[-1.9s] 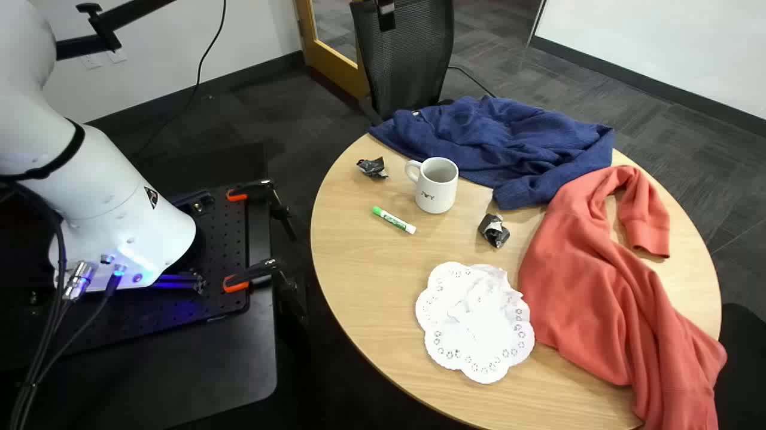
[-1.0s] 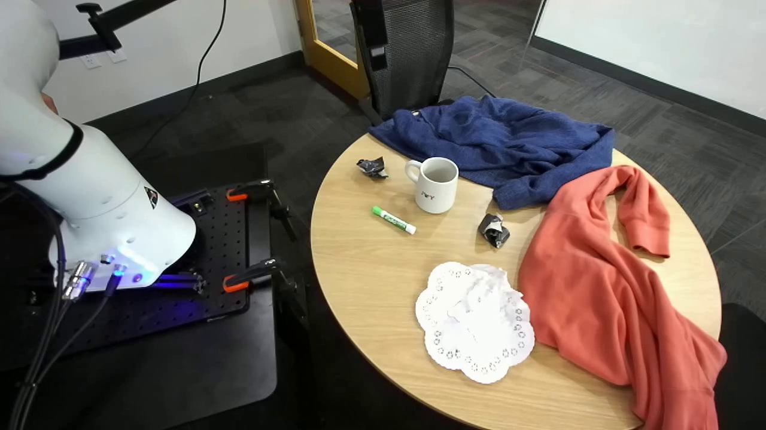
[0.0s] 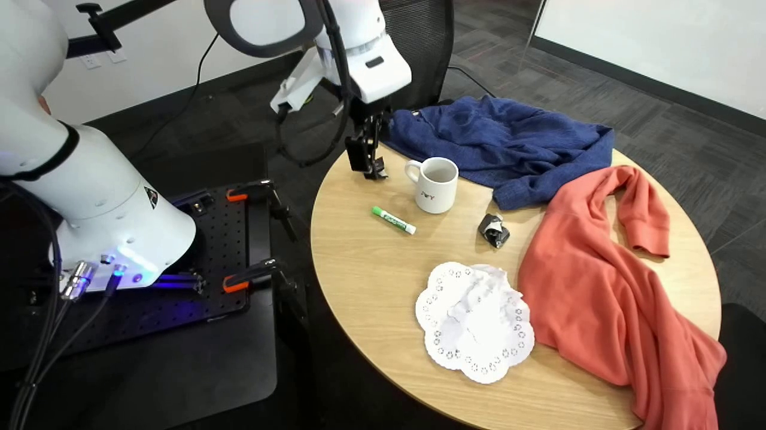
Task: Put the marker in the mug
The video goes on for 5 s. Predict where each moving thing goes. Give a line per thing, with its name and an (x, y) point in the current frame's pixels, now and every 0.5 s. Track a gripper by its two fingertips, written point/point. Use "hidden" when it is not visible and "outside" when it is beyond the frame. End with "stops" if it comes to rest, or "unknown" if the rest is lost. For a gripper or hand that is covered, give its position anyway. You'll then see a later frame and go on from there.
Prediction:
green and white marker: (394, 220) (394, 220) (394, 220) (394, 220) (394, 220) (394, 220) (394, 220) (392, 222) (391, 222) (393, 202) (393, 165)
gripper: (374, 175)/(386, 140) (376, 202)/(392, 171) (386, 209)/(402, 181) (393, 213)/(409, 187) (393, 223)/(409, 197) (393, 232)/(409, 207) (394, 238)/(410, 212) (396, 241)/(406, 223) (399, 236)/(402, 231) (407, 212)/(410, 206) (411, 172)/(412, 165)

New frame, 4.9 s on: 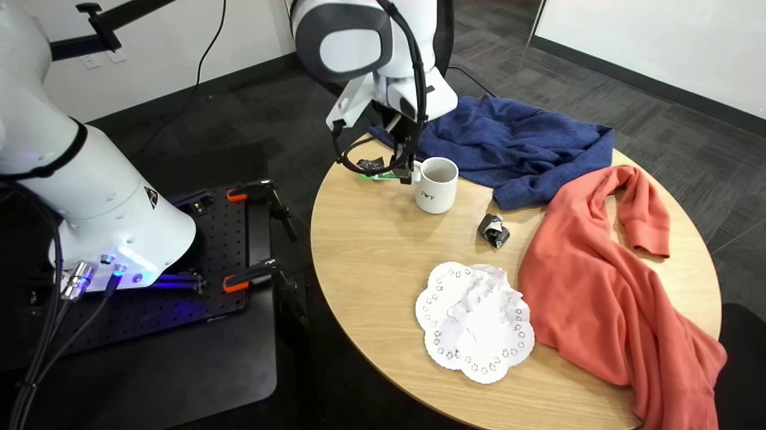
green and white marker: (390, 177) (399, 133) (401, 119) (403, 107) (407, 100) (416, 102) (422, 97) (430, 97) (438, 98) (445, 98) hidden
gripper: (408, 183)/(409, 176) (419, 135)/(419, 128) (427, 98)/(423, 92) (426, 95)/(421, 90) (429, 93)/(424, 88) (438, 93)/(430, 88) (442, 82)/(434, 78) (443, 79)/(435, 75) (458, 68)/(448, 65) (457, 77)/(448, 75) (457, 86)/(448, 85)

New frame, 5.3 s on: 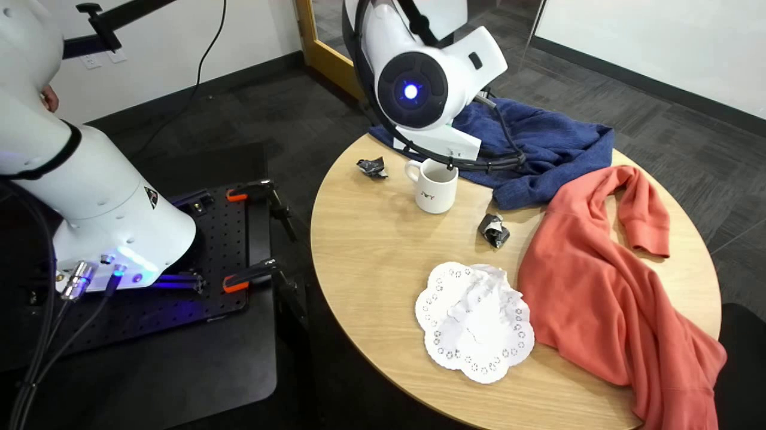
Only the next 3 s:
gripper: (459, 91)/(450, 90) (461, 111)/(452, 109) (461, 129)/(453, 126) (457, 141)/(449, 138) (453, 151)/(445, 147) (461, 158)/(434, 145) (479, 136)/(441, 122)

